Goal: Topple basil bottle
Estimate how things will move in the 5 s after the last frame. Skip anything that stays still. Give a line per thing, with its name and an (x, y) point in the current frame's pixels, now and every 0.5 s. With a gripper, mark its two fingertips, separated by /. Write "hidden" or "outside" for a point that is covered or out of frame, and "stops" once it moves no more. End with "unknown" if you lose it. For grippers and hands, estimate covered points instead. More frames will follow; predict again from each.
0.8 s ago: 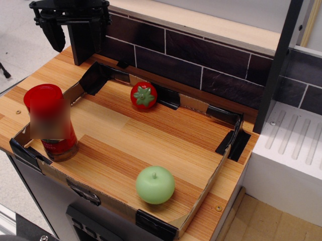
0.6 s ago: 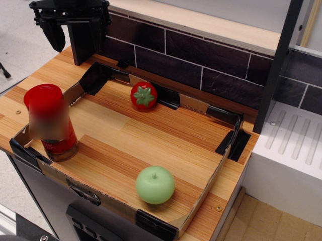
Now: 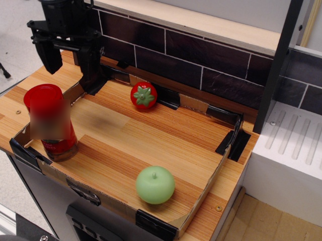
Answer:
basil bottle with red cap: (52, 123) (51, 123) (47, 125) (44, 126) (43, 127) (42, 124) (40, 113) (44, 110) (53, 114) (62, 121) (75, 129)
black robot gripper: (53, 73)/(88, 79) (42, 82)/(75, 94) (31, 89)/(62, 105) (20, 96)/(49, 116) (17, 99)/(43, 119) (16, 96)/(39, 117) (18, 83)/(39, 106) (26, 80)/(48, 107) (39, 83)/(64, 110) (59, 89)/(85, 116) (84, 98)/(106, 124)

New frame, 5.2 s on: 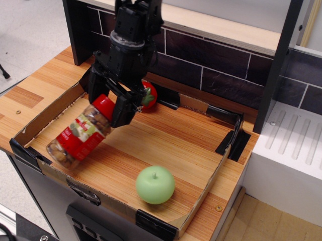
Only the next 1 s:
basil bottle with red cap: (82, 132) (84, 137) (86, 140)
black robot gripper: (94, 102)/(116, 127) (96, 107)/(124, 125) (94, 100)/(127, 112)

